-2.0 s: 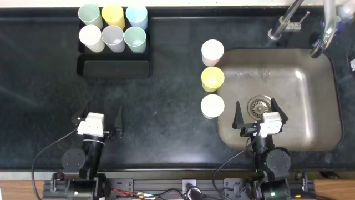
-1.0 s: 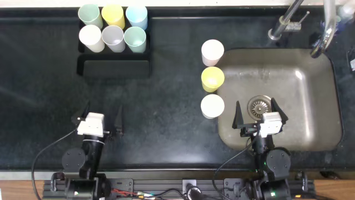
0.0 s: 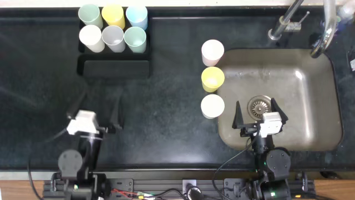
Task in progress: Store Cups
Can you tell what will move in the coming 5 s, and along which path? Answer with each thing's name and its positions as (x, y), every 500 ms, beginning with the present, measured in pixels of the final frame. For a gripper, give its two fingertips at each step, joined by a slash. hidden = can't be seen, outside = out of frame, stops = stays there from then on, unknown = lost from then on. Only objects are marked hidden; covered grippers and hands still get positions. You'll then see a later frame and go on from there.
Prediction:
pink cup: (212, 53) (211, 53) (209, 54) (207, 54) (148, 62) (88, 70) (87, 63) stops
robot's left gripper: (86, 92)/(116, 97) (144, 38)/(173, 40) (183, 47)/(210, 48) (199, 51)/(199, 51) (132, 24)/(133, 23) (82, 78)/(83, 78) (84, 72)/(84, 72) (83, 80)/(86, 63) (131, 29)/(156, 11) (183, 74)/(209, 73) (192, 80)/(203, 79)

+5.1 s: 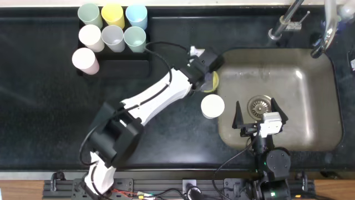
yellow cup: (207, 81) (186, 49) (105, 66) (108, 64) (110, 63) stops
robot's left gripper: (198, 78)/(200, 78) (169, 40)/(170, 40) (100, 72)/(101, 72) (108, 74)/(108, 73) (109, 73)/(109, 70) (108, 74)/(108, 68) (72, 29)/(79, 6) (55, 60)/(95, 62) (79, 95)/(111, 97) (85, 101)/(115, 103) (85, 101)/(115, 103)

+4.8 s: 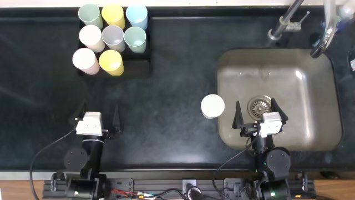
white cup: (212, 106) (212, 106) (212, 106) (212, 106) (212, 106) (191, 88) (170, 69) (149, 51) (139, 57) (134, 59) (133, 59)
robot's right gripper: (241, 102)/(273, 100) (241, 102)/(273, 100) (240, 102)/(270, 102) (220, 104)/(248, 99) (218, 111)/(235, 108) (224, 106)/(225, 106) (221, 69)/(221, 69) (162, 50)/(162, 49) (150, 55)/(150, 55) (146, 57)/(146, 56) (148, 59)/(148, 59)

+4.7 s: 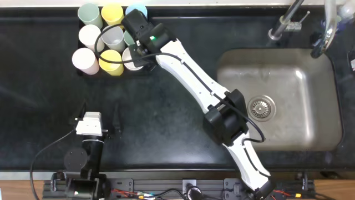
robot's right gripper: (146, 57)/(147, 56) (147, 59)/(150, 58) (141, 59)/(155, 54) (177, 30)/(208, 19) (218, 50)/(252, 35) (235, 88)/(268, 76) (233, 99)/(264, 88) (230, 106)/(260, 95) (239, 103)/(270, 100) stops

